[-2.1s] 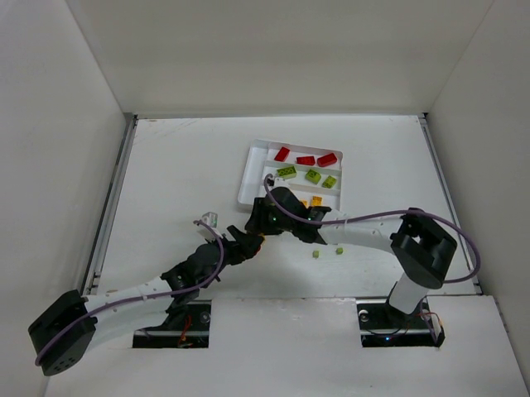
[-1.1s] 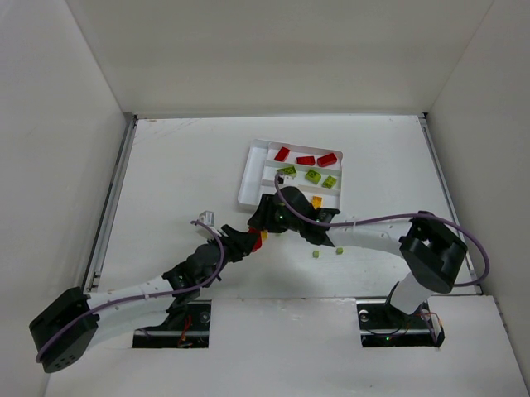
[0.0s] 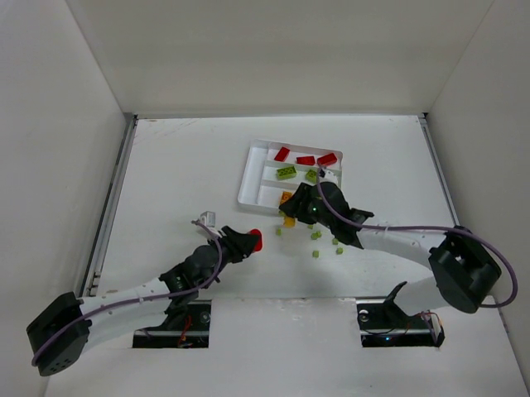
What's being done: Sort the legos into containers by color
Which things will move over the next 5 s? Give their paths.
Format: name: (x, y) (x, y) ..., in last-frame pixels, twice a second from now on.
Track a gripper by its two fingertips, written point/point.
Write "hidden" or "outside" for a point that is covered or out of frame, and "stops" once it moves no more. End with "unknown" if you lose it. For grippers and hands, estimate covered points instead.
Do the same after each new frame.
rounded red lego: (255, 241) (271, 196) (294, 152) stops
rounded yellow lego: (289, 219) (306, 226) (318, 234) (317, 234) (316, 233) (312, 231) (290, 224) (286, 225) (284, 222) (283, 222) (280, 230)
square green lego: (284, 213) (300, 219) (313, 228) (313, 227) (311, 227) (307, 225) (285, 216) (281, 216) (279, 214) (279, 213) (276, 222)
robot's left gripper: (251, 236)/(257, 234) (276, 167)/(284, 165) (293, 148)/(301, 146) (294, 147)/(302, 146) (283, 154)/(298, 153) (272, 183)/(283, 183) (263, 217)/(275, 216) (272, 221)/(285, 222) (277, 223)/(289, 223) (281, 223)/(288, 223) (273, 231)/(280, 232)
robot's right gripper: (281, 206)/(291, 210) (307, 216)/(317, 219) (312, 222)/(322, 225) (311, 223)/(320, 226) (310, 223)/(320, 226) (305, 218)/(314, 221) (280, 211)/(289, 215) (278, 211)/(286, 215) (277, 208)/(284, 213) (277, 205)/(284, 211) (280, 209)/(293, 218)

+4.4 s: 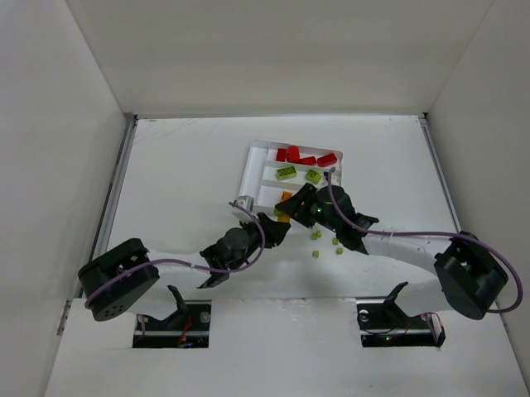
rounded yellow lego: (283, 221) (281, 229) (278, 237) (274, 245) (271, 248) (271, 249) (278, 252) (276, 244) (270, 234) (263, 225) (264, 206)
square green lego: (279, 213) (277, 221) (274, 229) (271, 236) hidden hidden hidden (289, 186) (279, 171) (273, 173) (270, 174)
robot's left gripper: (281, 223)/(289, 223) (275, 230)/(282, 231) (274, 239)/(279, 241) (269, 252)/(274, 253) (269, 253)/(274, 254) (269, 253)/(274, 254) (272, 256)/(278, 258) (271, 251)/(277, 253) (265, 243)/(271, 244) (254, 238)/(260, 238) (260, 215)/(268, 214)
robot's right gripper: (277, 206)/(284, 211) (278, 209)/(291, 218) (282, 219)/(296, 220) (275, 230)/(291, 222) (267, 239)/(283, 230) (267, 239)/(276, 233) (270, 233)/(279, 230) (291, 184)/(299, 186) (278, 165)/(286, 167) (268, 166)/(279, 169) (288, 165)/(294, 167)

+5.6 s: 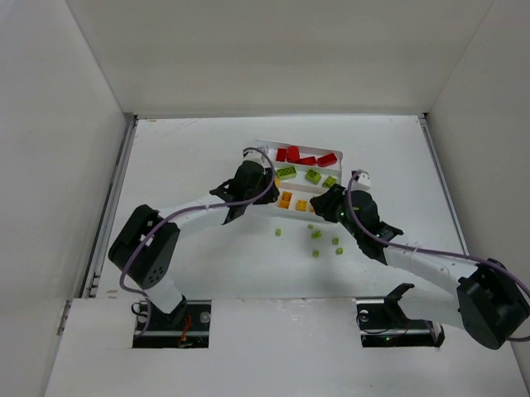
rounded yellow lego: (275, 184) (274, 194) stops
tiny green lego: (319, 233) (319, 233) (319, 233) hidden hidden hidden hidden (248, 184) (248, 184) (248, 184) hidden
robot's left gripper: (269, 193)/(278, 193) (271, 198)/(279, 198) (262, 190)/(279, 191) (263, 227)/(274, 229) (256, 235)/(270, 237) (252, 233)/(268, 235) (223, 233)/(237, 230) (236, 239)/(252, 238) (270, 231)/(282, 233) (281, 229)/(285, 229) (258, 187)/(262, 186)
robot's right gripper: (311, 199)/(318, 201) (312, 197)/(320, 200) (318, 203)/(319, 203) (316, 227)/(327, 229) (316, 228)/(318, 229) (292, 200)/(294, 201) (250, 177)/(253, 178) (266, 184)/(270, 184) (311, 209)/(315, 210) (311, 209)/(316, 210) (315, 210)/(320, 211)

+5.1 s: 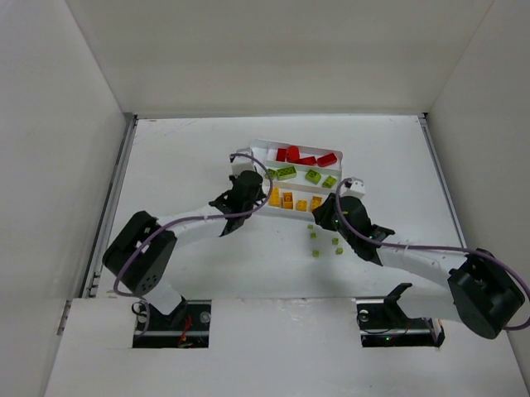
tiny green lego: hidden hidden (342, 219) hidden hidden hidden hidden hidden hidden (241, 186) (241, 186)
robot's left gripper: (255, 183)/(259, 182) (254, 176)/(259, 176) (249, 181)/(259, 180) (255, 198)/(266, 198) (252, 198)/(263, 197) (246, 196)/(257, 195) (245, 196)/(255, 195) (228, 194)/(238, 192) (201, 195)/(209, 189) (205, 198)/(213, 192) (277, 202)/(285, 202)
robot's right gripper: (314, 210)/(319, 212) (322, 214)/(333, 218) (349, 215)/(354, 219) (344, 217)/(352, 222) (342, 214)/(348, 219) (340, 216)/(344, 218) (330, 219)/(335, 221) (313, 214)/(317, 215) (249, 180)/(253, 180) (244, 176)/(253, 177) (330, 214)/(336, 216)

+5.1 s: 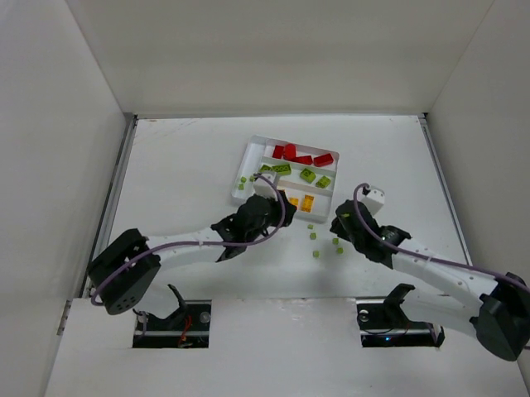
robot's left gripper: (286, 205)/(295, 207) (293, 222)/(303, 225) (296, 221)/(309, 225) (309, 232)/(317, 236) (311, 233)/(319, 236) (315, 232)/(318, 233) (305, 232)/(313, 235) (315, 236)/(326, 240) (323, 233)/(327, 234) (296, 228)/(300, 229) (228, 212)/(232, 211)
robot's right gripper: (333, 221)/(343, 225) (334, 238)/(343, 241) (334, 238)/(337, 239) (346, 217)/(349, 219) (342, 224)/(345, 225) (340, 223)/(343, 225) (340, 223)/(342, 224) (340, 222)/(343, 224) (340, 221)/(343, 222) (326, 216)/(328, 217) (263, 180)/(266, 180)

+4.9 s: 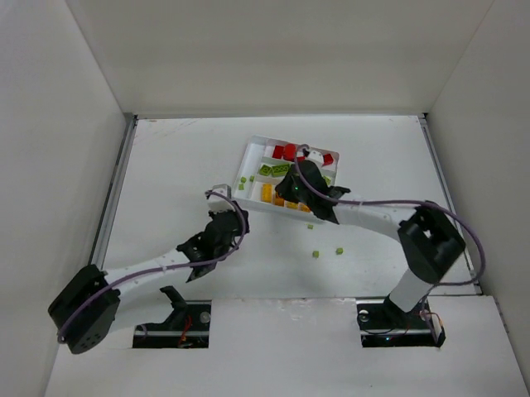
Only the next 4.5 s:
robot's left gripper: (242, 212)/(246, 211) (220, 213)/(224, 211) (224, 213)/(229, 212) (246, 175)/(250, 174) (251, 161)/(256, 161) (245, 161)/(257, 159) (261, 191)/(273, 192) (248, 206)/(261, 206) (249, 208)/(262, 208) (220, 200)/(231, 197)
robot's right gripper: (278, 187)/(281, 188) (248, 168)/(251, 169) (253, 170)/(260, 171) (292, 186)/(295, 187) (309, 222)/(316, 224) (328, 232)/(331, 233) (341, 243)/(348, 247) (335, 247)/(343, 251) (332, 246)/(336, 247) (293, 213)/(297, 214)

